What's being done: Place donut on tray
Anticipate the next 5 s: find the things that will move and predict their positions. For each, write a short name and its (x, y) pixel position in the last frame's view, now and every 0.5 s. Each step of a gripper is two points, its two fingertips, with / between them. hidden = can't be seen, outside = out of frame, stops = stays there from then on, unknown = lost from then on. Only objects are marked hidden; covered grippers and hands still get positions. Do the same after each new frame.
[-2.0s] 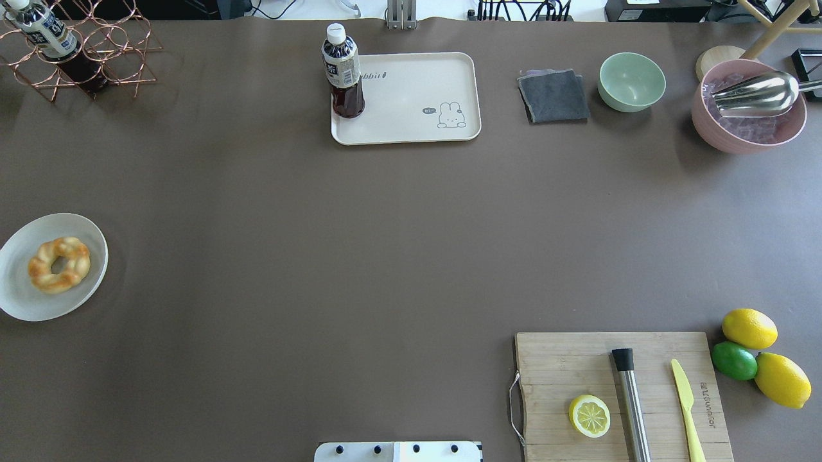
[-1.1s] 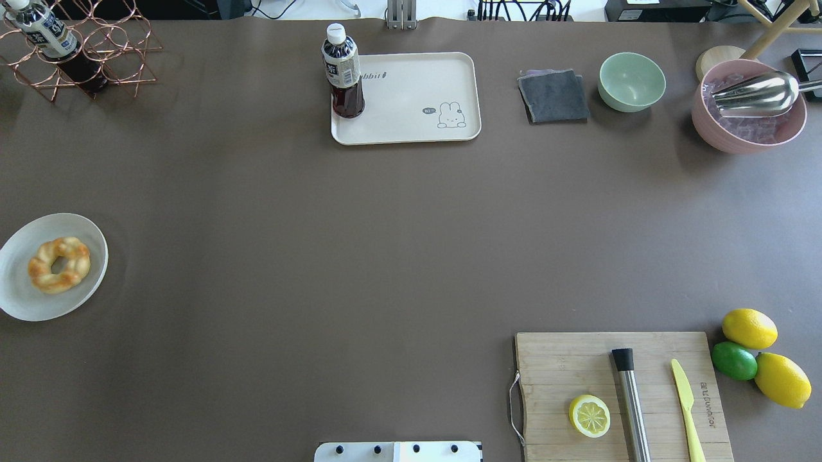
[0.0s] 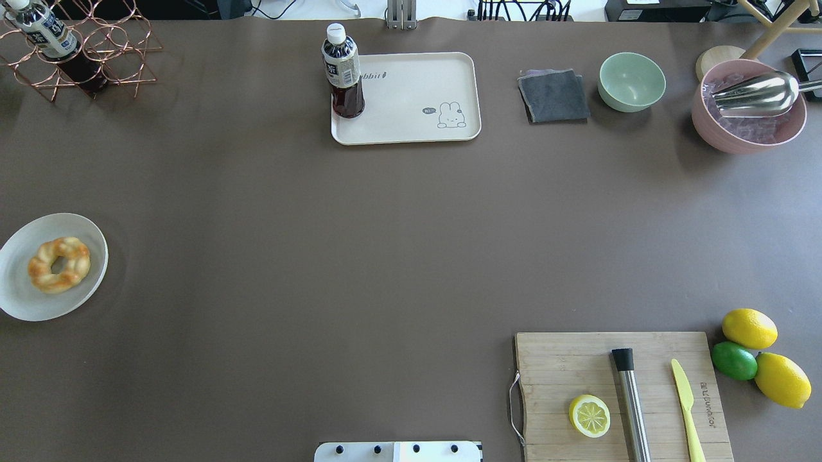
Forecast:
robot's left gripper: outside outside outside outside outside/(10, 224) (11, 223)/(47, 224) outside/(16, 186) outside outside outside/(15, 218) outside
robot's right gripper: outside outside outside outside outside (820, 145)/outside outside outside outside outside outside

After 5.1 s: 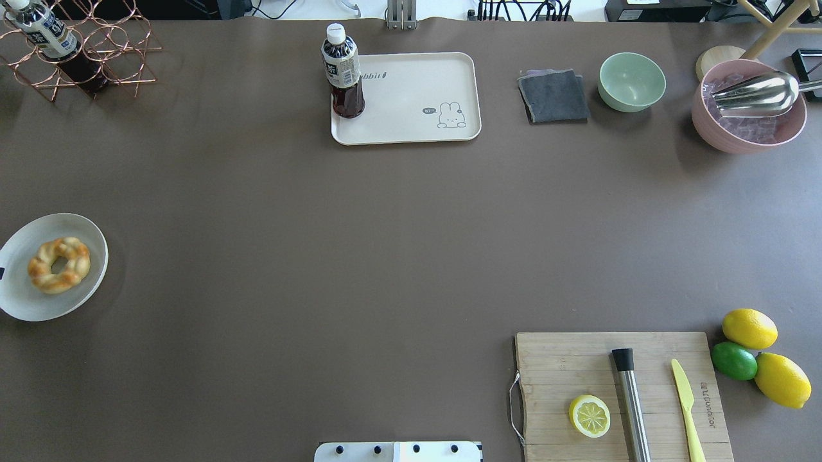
white round plate: (51, 267) (51, 267) (51, 267) (58, 270) (71, 257) (116, 205) (206, 163) (285, 158) (342, 175) (369, 187) (396, 199)
golden twisted donut: (59, 264) (59, 264) (59, 264) (66, 269) (80, 256) (121, 204) (205, 161) (279, 155) (333, 170) (360, 182) (386, 194)
robot's left gripper: outside outside/(2, 280) outside/(11, 267) (3, 264)/(4, 264) (21, 264)/(21, 264) (69, 206)/(70, 205) (159, 167)/(160, 166) (229, 163)/(230, 163) (290, 190)/(291, 190) (323, 216)/(325, 216) (339, 215)/(340, 214)
robot's right gripper: outside outside outside outside outside outside (781, 154)/outside (721, 130)/(765, 129) (664, 126)/(711, 124) (525, 138)/(575, 143) (472, 167)/(523, 169)

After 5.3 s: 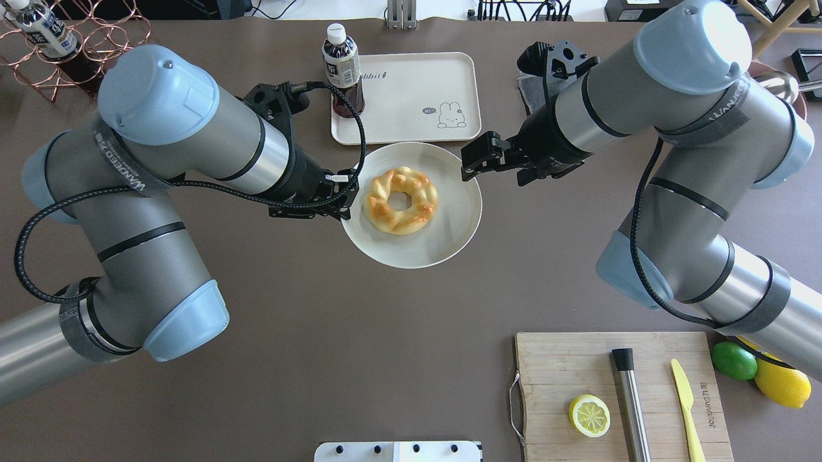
white round plate: (411, 205) (423, 201) (427, 197) (430, 195) (429, 193) (428, 190) (429, 183) (434, 179) (440, 180) (461, 167) (448, 128)
golden twisted donut: (401, 200) (412, 196) (415, 193) (417, 190) (416, 187) (416, 181) (420, 168) (427, 162) (434, 165) (454, 155) (443, 118)
robot's left gripper: (345, 214)/(346, 214) (356, 213)/(358, 212) (360, 209)/(362, 209) (363, 207)/(364, 207) (363, 206)/(365, 206) (362, 204)/(372, 201) (342, 209)/(389, 189) (338, 209)/(391, 187) (335, 203)/(387, 180) (295, 178)/(346, 154) (210, 150)/(260, 131)
robot's right gripper: (466, 175)/(517, 179) (469, 180)/(516, 184) (482, 177)/(503, 180) (487, 178)/(498, 179) (492, 178)/(494, 178) (489, 176)/(492, 176) (490, 174)/(492, 174) (497, 171)/(499, 171) (501, 173)/(503, 173) (515, 157)/(517, 157) (500, 111)/(502, 111)

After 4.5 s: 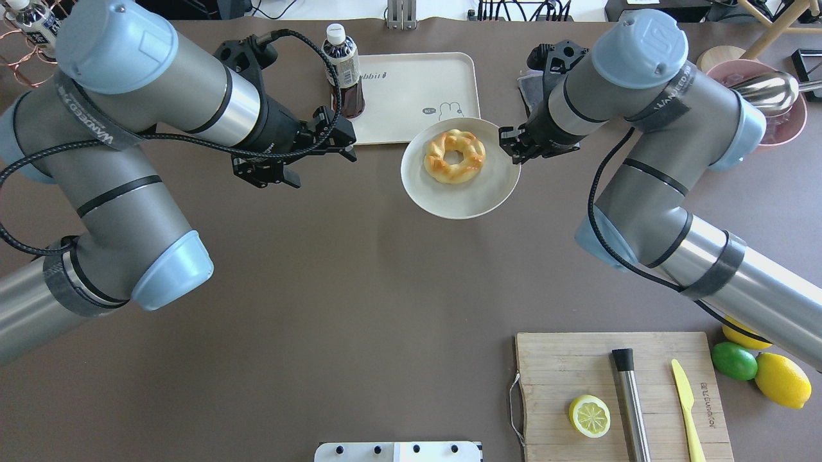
white round plate: (461, 168) (449, 130) (437, 91) (428, 92) (420, 96) stops
golden twisted donut: (455, 157) (443, 119) (431, 82) (423, 83) (415, 89) stops
robot's left gripper: (298, 179)/(349, 155) (214, 151)/(264, 131) (70, 145)/(121, 138) outside/(29, 140) outside/(7, 133) outside outside outside outside outside outside
robot's right gripper: (515, 158)/(517, 158) (501, 112)/(502, 112) (487, 84)/(488, 84) (477, 91)/(478, 91) (464, 92)/(468, 93) (520, 67)/(556, 66) (695, 99)/(751, 86) outside outside outside outside

